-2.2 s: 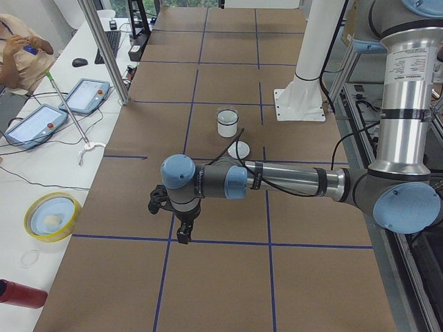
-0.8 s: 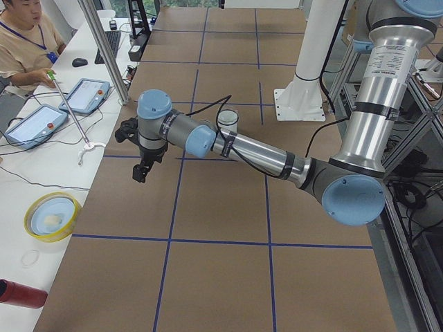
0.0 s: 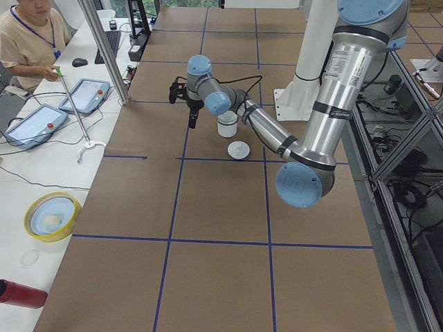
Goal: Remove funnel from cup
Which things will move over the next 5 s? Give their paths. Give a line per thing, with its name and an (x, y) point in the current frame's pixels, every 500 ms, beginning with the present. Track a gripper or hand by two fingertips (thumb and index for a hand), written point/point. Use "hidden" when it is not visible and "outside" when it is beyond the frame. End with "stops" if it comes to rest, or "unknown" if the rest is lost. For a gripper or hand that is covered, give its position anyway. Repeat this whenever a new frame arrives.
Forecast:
clear glass funnel: (227, 115) (227, 115) (227, 115) (227, 115) (227, 115) (224, 107) (210, 103) (190, 108) (165, 125) (158, 130) (156, 134)
black robot gripper: (192, 129)/(192, 126) (203, 122)/(204, 119) (215, 115)/(215, 113) (227, 109)/(227, 106) (227, 109)/(227, 106) (223, 100)/(223, 98) (206, 94)/(206, 92) (183, 99)/(184, 96) (158, 115)/(159, 113) (159, 119)/(160, 117) (167, 120)/(168, 118)
human hand on the left: (56, 68)/(58, 73) outside outside outside (15, 92)/(17, 97) (15, 91)/(17, 96) (27, 79)/(30, 83) (36, 66)/(40, 70) (35, 58)/(41, 59) (26, 52)/(32, 52) (14, 46)/(20, 45)

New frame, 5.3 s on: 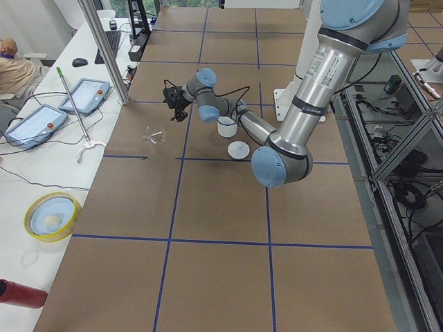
round white lid: (239, 149) (239, 149) (239, 149) (239, 149) (239, 149) (238, 148) (234, 144) (231, 140) (229, 133) (228, 124) (226, 115)
black robot gripper: (172, 121)/(173, 118) (196, 133)/(197, 129) (220, 146)/(221, 140) (238, 154)/(239, 148) (238, 153)/(239, 148) (237, 150)/(238, 146) (234, 144)/(235, 141) (231, 139)/(232, 136) (229, 131)/(230, 128) (227, 122)/(228, 119) (226, 113)/(227, 110)

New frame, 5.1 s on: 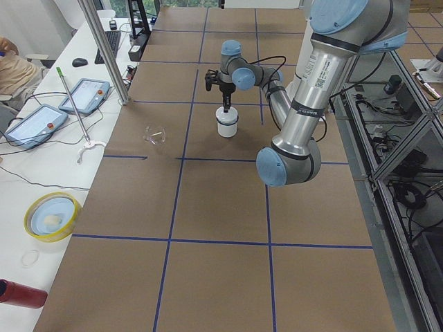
black robot gripper: (226, 112)/(226, 109) (228, 113)/(228, 110) (229, 114)/(230, 111) (228, 114)/(229, 111) (227, 113)/(228, 110) (226, 112)/(226, 110) (225, 113)/(225, 110) (224, 114)/(225, 110) (218, 116)/(219, 113) (210, 120)/(210, 116) (203, 161)/(204, 157)

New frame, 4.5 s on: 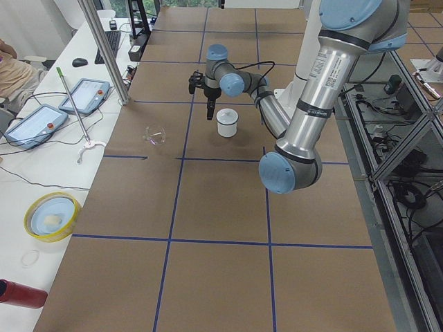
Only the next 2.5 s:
black robot gripper: (210, 120)/(210, 116) (203, 162)/(204, 158) (196, 203)/(197, 200) (195, 226)/(196, 222) (198, 232)/(199, 228) (201, 238)/(202, 234)

